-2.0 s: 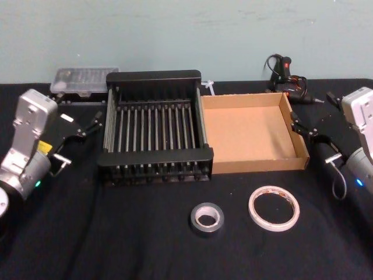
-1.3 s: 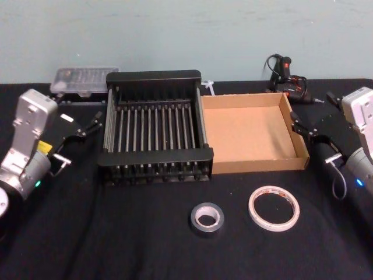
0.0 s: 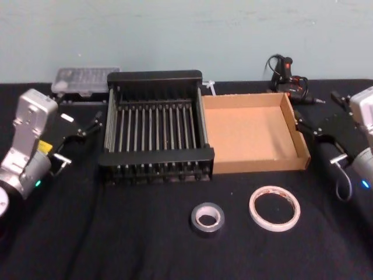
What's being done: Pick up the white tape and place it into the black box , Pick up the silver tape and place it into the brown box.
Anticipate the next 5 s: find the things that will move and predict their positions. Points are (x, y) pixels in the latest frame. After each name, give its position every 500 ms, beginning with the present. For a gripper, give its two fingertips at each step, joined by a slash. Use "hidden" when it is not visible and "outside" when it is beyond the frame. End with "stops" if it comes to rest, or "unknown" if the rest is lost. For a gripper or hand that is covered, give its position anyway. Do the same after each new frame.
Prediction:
robot's right gripper: (300, 112)/(335, 95) (303, 125)/(340, 107) (292, 148)/(327, 129) (280, 179)/(312, 160) (279, 192)/(309, 176) (277, 197)/(305, 180) (274, 200)/(303, 183) (275, 202)/(303, 185) (278, 199)/(299, 186) (286, 195)/(294, 190) (289, 194)/(292, 192)

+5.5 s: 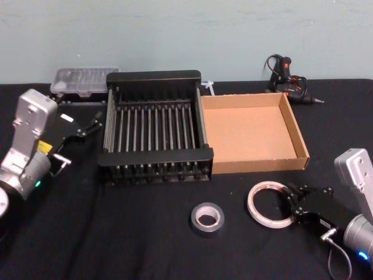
white tape roll: (272, 205) (273, 196) (273, 187) (276, 171) (275, 154) (266, 141) (252, 130) (231, 121) (209, 112) (191, 106) (179, 103)
robot's right gripper: (287, 189)/(290, 187) (285, 182)/(289, 180) (289, 171)/(292, 169) (293, 157)/(297, 155) (294, 140)/(297, 139) (288, 126)/(292, 124) (268, 115)/(271, 114) (244, 105)/(248, 104) (224, 98)/(227, 96) (205, 90)/(208, 88) (192, 88)/(196, 86)

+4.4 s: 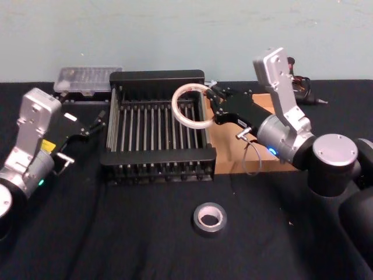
white tape roll: (194, 106) (181, 103) (175, 105) (177, 123) (177, 132) stops
robot's right gripper: (207, 91)/(211, 89) (194, 89)/(198, 87) (188, 87)/(192, 85) (185, 88)/(194, 83) (179, 92)/(200, 79) (176, 94)/(204, 77) (178, 98)/(206, 82) (187, 105)/(215, 88) (195, 114)/(223, 96) (201, 128)/(229, 110) (208, 149)/(235, 128)

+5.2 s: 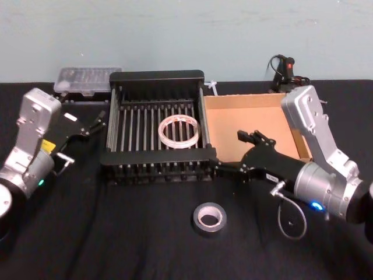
silver tape roll: (209, 220) (209, 220) (209, 220) (209, 220) (209, 220) (209, 220) (209, 220) (209, 219) (212, 216) (212, 209) (210, 201)
robot's right gripper: (210, 158)/(237, 136) (216, 186)/(242, 163) (217, 202)/(243, 179) (214, 206)/(238, 182) (209, 209)/(233, 185) (207, 213)/(230, 188) (207, 212)/(231, 187) (211, 207)/(226, 192) (218, 202)/(222, 197) (219, 200)/(223, 197) (216, 191)/(220, 187)

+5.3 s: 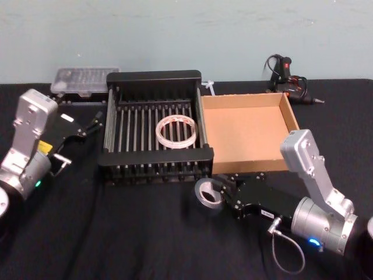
silver tape roll: (209, 196) (211, 176) (217, 158) (227, 141) (242, 122) (250, 113) (256, 106) (252, 108) (249, 111) (249, 116) (249, 121)
robot's right gripper: (216, 182)/(220, 178) (220, 162)/(224, 159) (229, 144)/(233, 141) (238, 128)/(242, 125) (254, 110)/(258, 108) (264, 99)/(269, 97) (268, 96)/(272, 95) (263, 100)/(267, 99) (259, 102)/(263, 100) (262, 111)/(266, 110) (262, 115)/(266, 114)

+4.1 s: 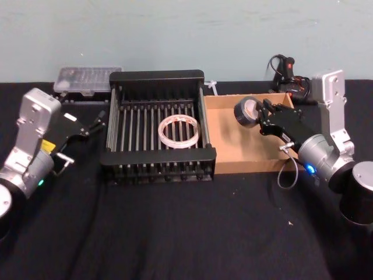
silver tape roll: (249, 112) (249, 117) (249, 123) (256, 126) (260, 129) stops
robot's right gripper: (259, 104)/(263, 103) (262, 112)/(266, 111) (262, 115)/(266, 113) (259, 115)/(268, 112) (252, 116)/(274, 109) (249, 116)/(280, 107) (251, 118)/(283, 107) (257, 121)/(291, 110) (265, 130)/(300, 118) (264, 143)/(298, 132) (263, 144)/(297, 133)

